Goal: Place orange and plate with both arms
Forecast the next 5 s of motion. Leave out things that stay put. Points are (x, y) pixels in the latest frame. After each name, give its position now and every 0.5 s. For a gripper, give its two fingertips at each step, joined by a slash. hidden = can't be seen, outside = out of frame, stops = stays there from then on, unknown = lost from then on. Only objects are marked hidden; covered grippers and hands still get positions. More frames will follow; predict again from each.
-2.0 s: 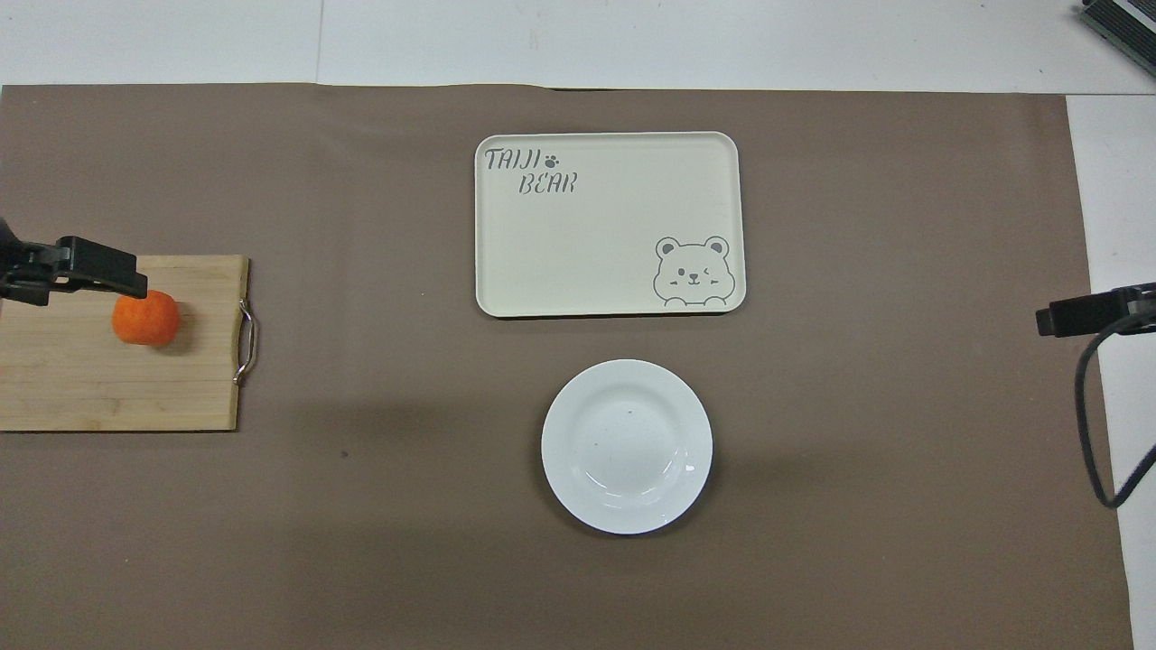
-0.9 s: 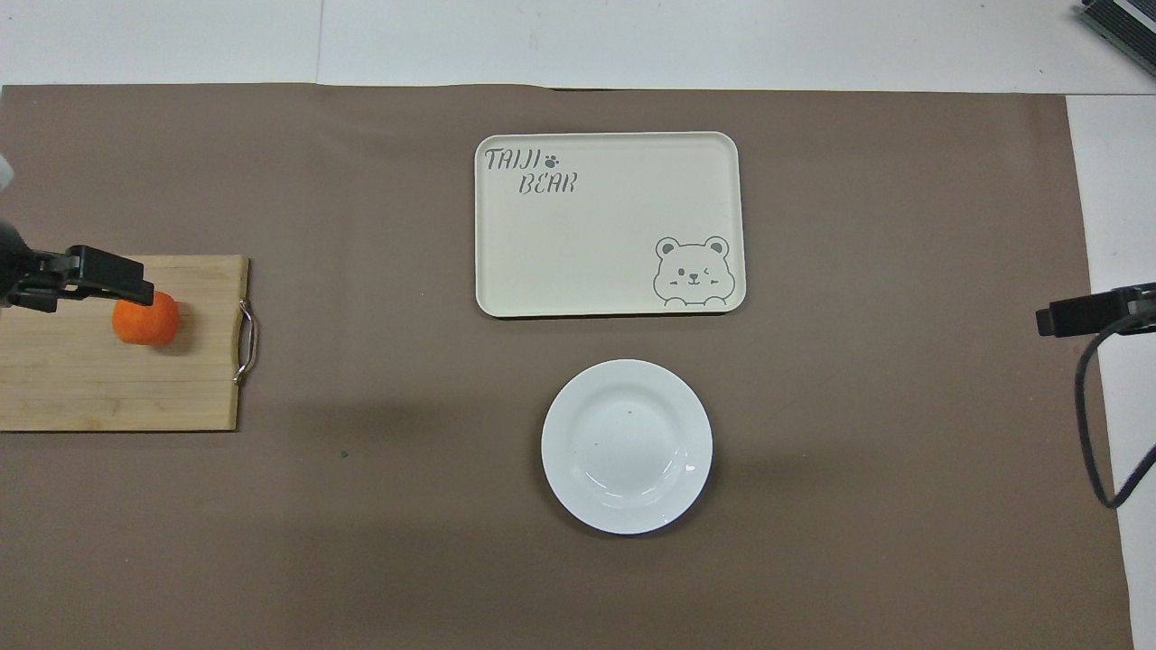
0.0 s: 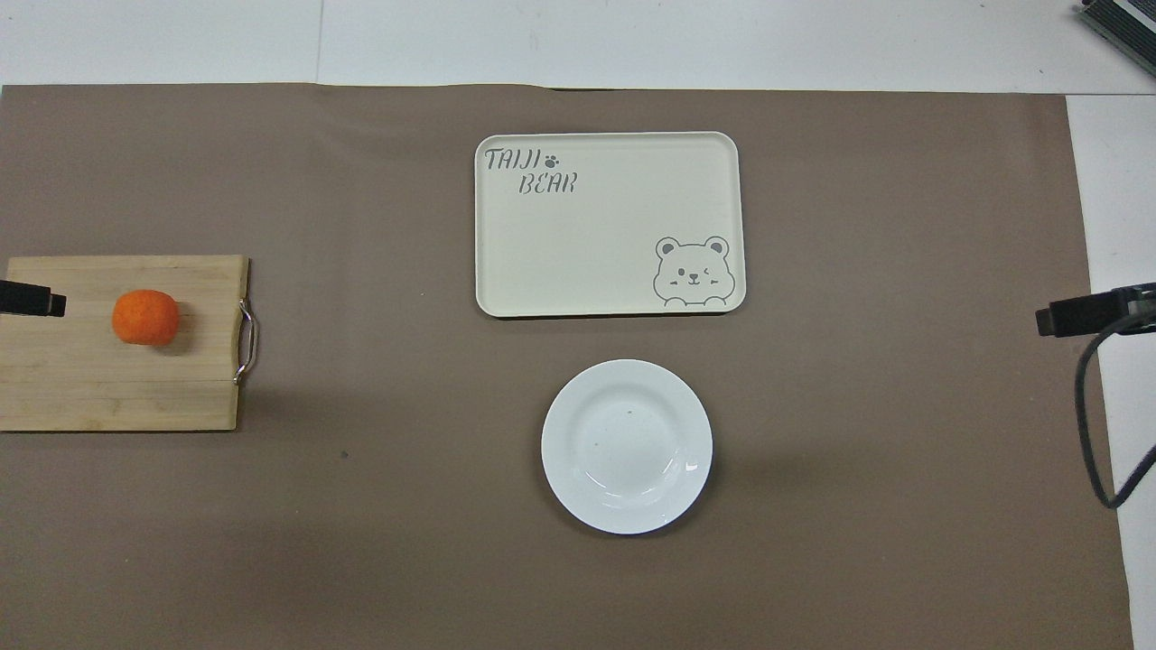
orange: (146, 318) (146, 318) (146, 318) (146, 318) (142, 316) (133, 306) (96, 292) (40, 292) (81, 288) (216, 312) (365, 372)
left gripper: (65, 307)/(51, 298) (118, 289)/(109, 282) (158, 299)/(152, 292) (177, 307)/(173, 299) (178, 317)/(180, 308) (172, 311)/(177, 299) (141, 296)/(145, 285) (90, 296)/(92, 285) (137, 295)/(145, 284) (275, 318)/(286, 307) (426, 375)/(437, 367)

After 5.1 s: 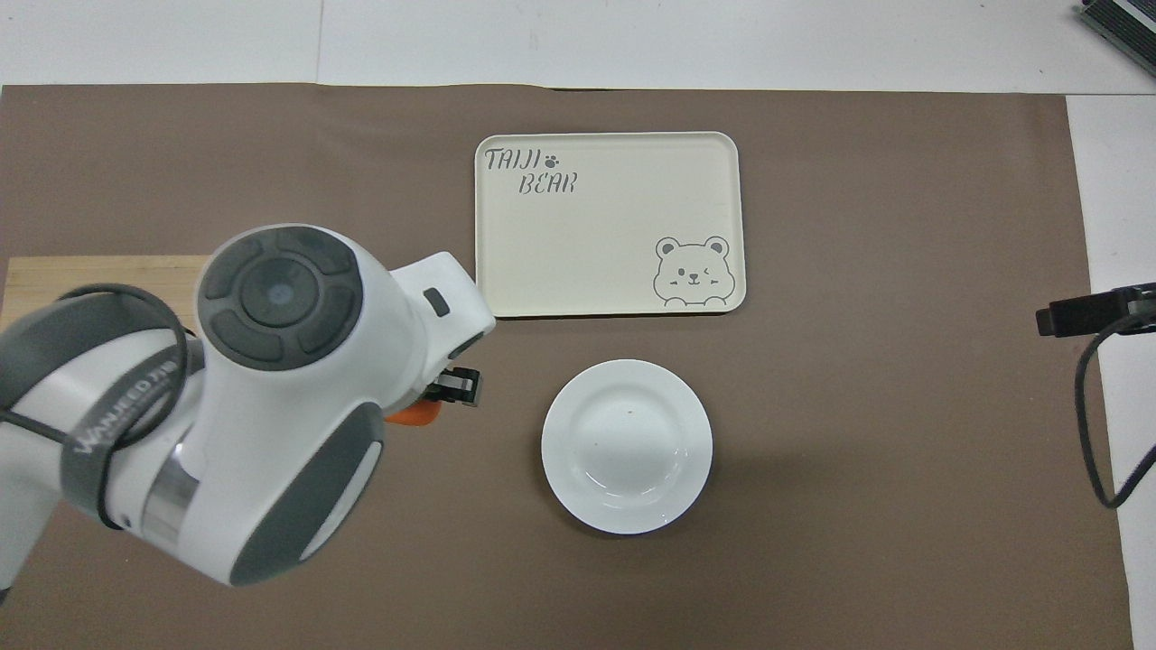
orange: (406, 392) hidden hidden (629, 475) stops
left gripper: (468, 394)/(479, 386) (644, 440)/(651, 433) (652, 469)/(659, 463) (649, 456)/(657, 448) (578, 368)/(578, 359) (422, 300)/(411, 290) (225, 316)/(221, 302) (159, 329)/(155, 311) (157, 327)/(153, 309) (146, 316)/(141, 298) (148, 312)/(143, 294)
right gripper: (1037, 323)/(1051, 318) (1037, 323)/(1051, 318) (1037, 323)/(1051, 318) (1037, 323)/(1051, 318) (1037, 323)/(1051, 318) (1036, 325)/(1051, 319) (1002, 327)/(1016, 321) (863, 314)/(875, 304) (795, 331)/(809, 321) (691, 393)/(711, 386) (681, 432)/(699, 424)

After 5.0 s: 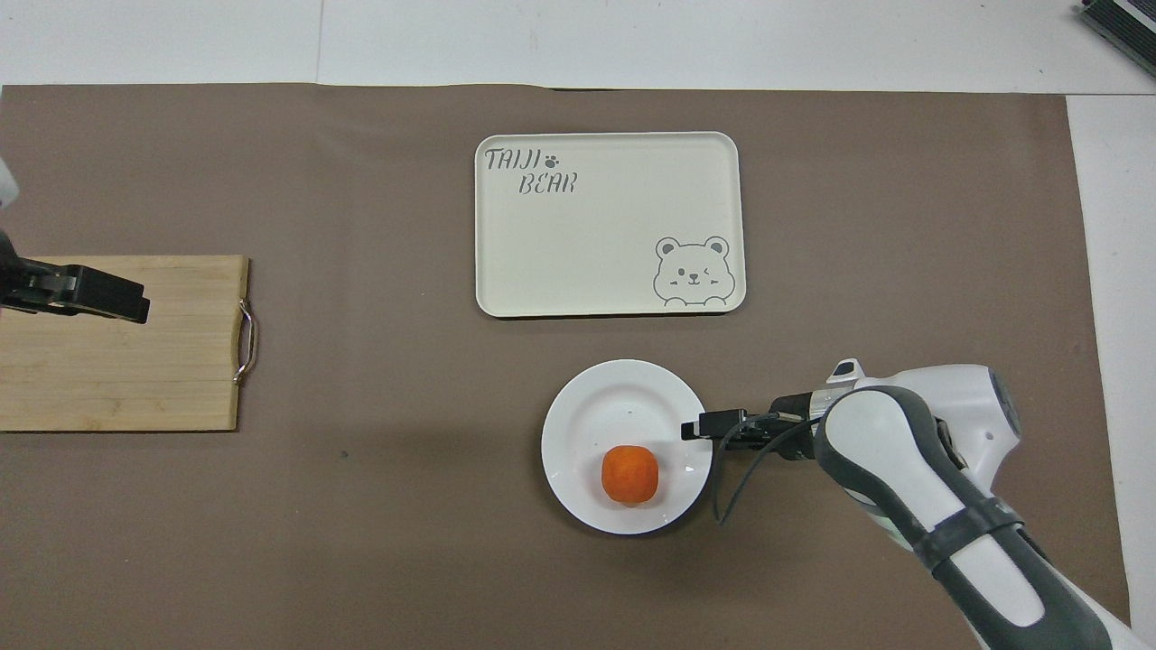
orange: (629, 475) (629, 475) (620, 470) (599, 450) (573, 355) (579, 234) (570, 209) (576, 191) (586, 189) stops
white plate: (627, 446) (627, 446) (620, 442) (614, 429) (607, 358) (609, 266) (605, 230) stops
right gripper: (681, 432)/(699, 424) (674, 442)/(692, 437) (679, 444)/(685, 442) (674, 427)/(679, 425) (671, 356)/(676, 354) (677, 272)/(683, 270) (669, 237)/(674, 235) (661, 225)/(666, 223) (665, 221)/(679, 214) (669, 216)/(689, 205) (724, 201)/(743, 186)

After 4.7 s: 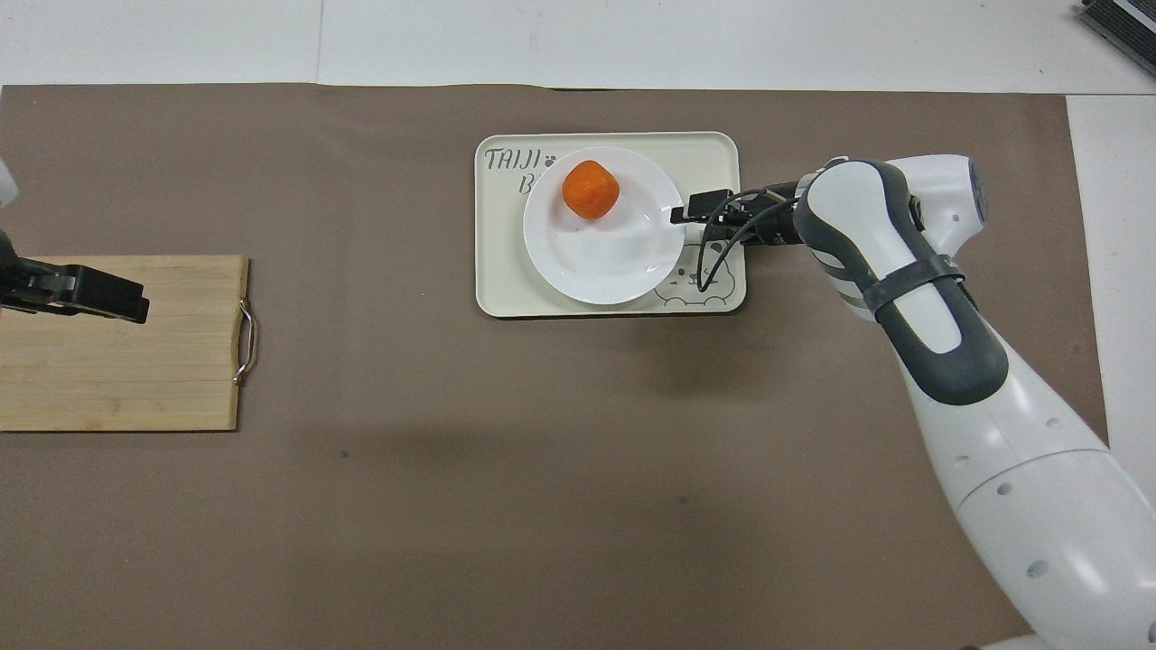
right gripper: (670, 215)/(690, 204) (761, 191)/(780, 173) (826, 186)/(844, 163) (867, 213)/(885, 188) (954, 265)/(973, 241) (1057, 317)/(1079, 299) (1097, 324)/(1121, 310) (1100, 344)/(1124, 331) (1096, 350)/(1118, 337) (1084, 341)/(1105, 329) (1071, 330)/(1091, 319)

